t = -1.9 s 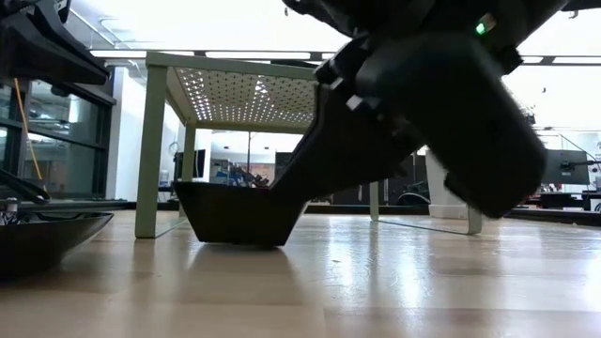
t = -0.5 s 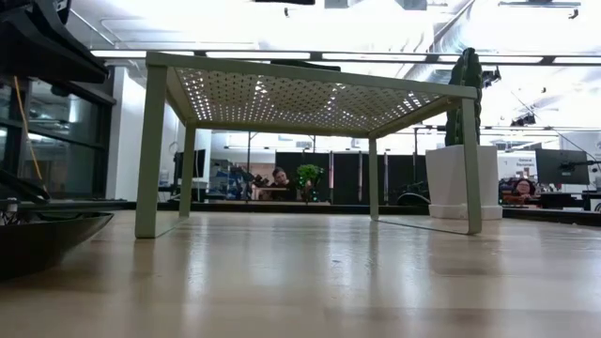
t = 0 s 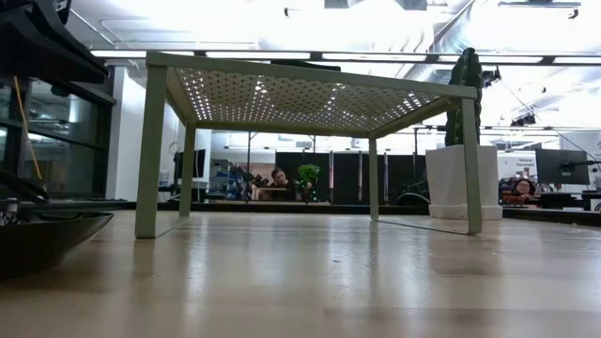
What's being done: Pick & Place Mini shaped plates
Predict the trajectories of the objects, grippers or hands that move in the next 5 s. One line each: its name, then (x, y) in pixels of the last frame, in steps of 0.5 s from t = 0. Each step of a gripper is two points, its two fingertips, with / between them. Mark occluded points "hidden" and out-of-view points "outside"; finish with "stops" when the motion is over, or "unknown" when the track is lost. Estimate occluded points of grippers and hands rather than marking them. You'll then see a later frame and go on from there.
black hexagonal mini dish: hidden hidden hidden (314, 20) (308, 16) (316, 19) (308, 23) (307, 39) (307, 53) (311, 61) (310, 76)
robot's left gripper: (105, 42)/(103, 43) (104, 45)/(102, 47) (104, 46)/(102, 48) (103, 46)/(101, 48) (97, 54)/(94, 56) (101, 51)/(98, 53) stops
robot's right gripper: outside outside outside (333, 16)/(333, 16) outside (343, 1)/(343, 1) (331, 8)/(331, 8) (320, 36)/(320, 36) (327, 47)/(327, 47) (331, 53)/(331, 53) (333, 53)/(329, 53)

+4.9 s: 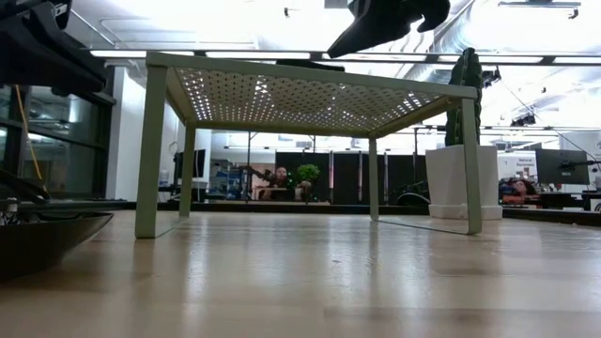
black shallow curved plate: (26, 241) (26, 241) (26, 241) (26, 241) (26, 241) (30, 241) (39, 240) (41, 239) (41, 239) (41, 239) (38, 235)
robot's left gripper: (103, 50)/(100, 52) (102, 51)/(99, 53) (100, 45)/(97, 46) outside outside outside outside outside outside outside outside
robot's right gripper: (332, 53)/(330, 53) (333, 2)/(328, 9) outside outside outside outside outside stops

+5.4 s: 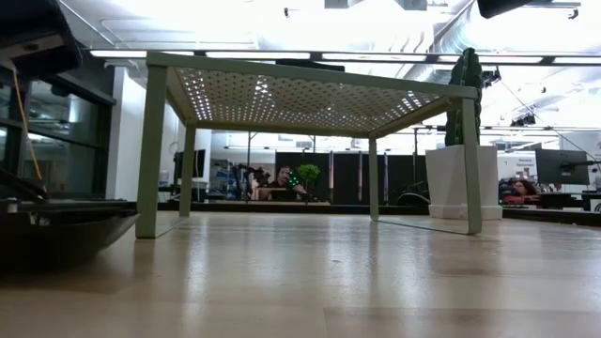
black shallow curved plate: (47, 238) (118, 39) (180, 12) (219, 1) (243, 0) (262, 0) (264, 0) (265, 0) (268, 0) (276, 0) (285, 0)
robot's left gripper: outside (32, 14)/(32, 14) outside outside outside outside outside outside outside outside outside

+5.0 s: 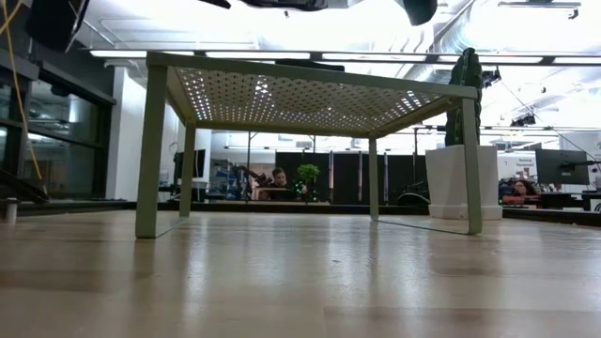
black shallow curved plate: (285, 0) (312, 0) (340, 0) (362, 0) hidden hidden hidden hidden hidden hidden hidden
robot's left gripper: outside outside outside outside outside outside outside outside outside outside (119, 9)/(119, 9)

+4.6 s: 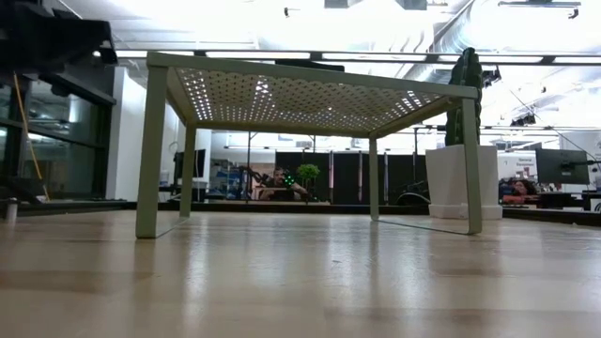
black shallow curved plate: hidden hidden (390, 4) (381, 38) (377, 73) (380, 80) (382, 77) (382, 76) (383, 85) hidden hidden
robot's left gripper: outside (127, 25)/(127, 25) (136, 43)/(136, 43) (144, 52)/(144, 52) stops
robot's right gripper: outside outside outside (390, 43)/(390, 43) (391, 72)/(391, 72) (386, 80)/(386, 80) (386, 81)/(386, 81) (391, 83)/(391, 83) (388, 80)/(391, 84) (392, 59)/(398, 68) outside/(450, 1)

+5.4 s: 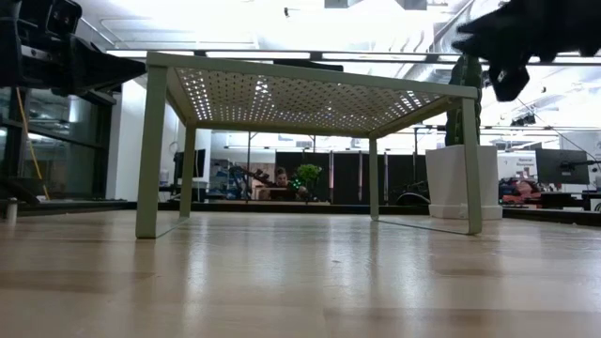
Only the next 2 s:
robot's right gripper: (453, 37)/(450, 48) (474, 25)/(466, 36) (467, 104)/(462, 109) (474, 111)/(468, 116) (473, 109)/(467, 114)

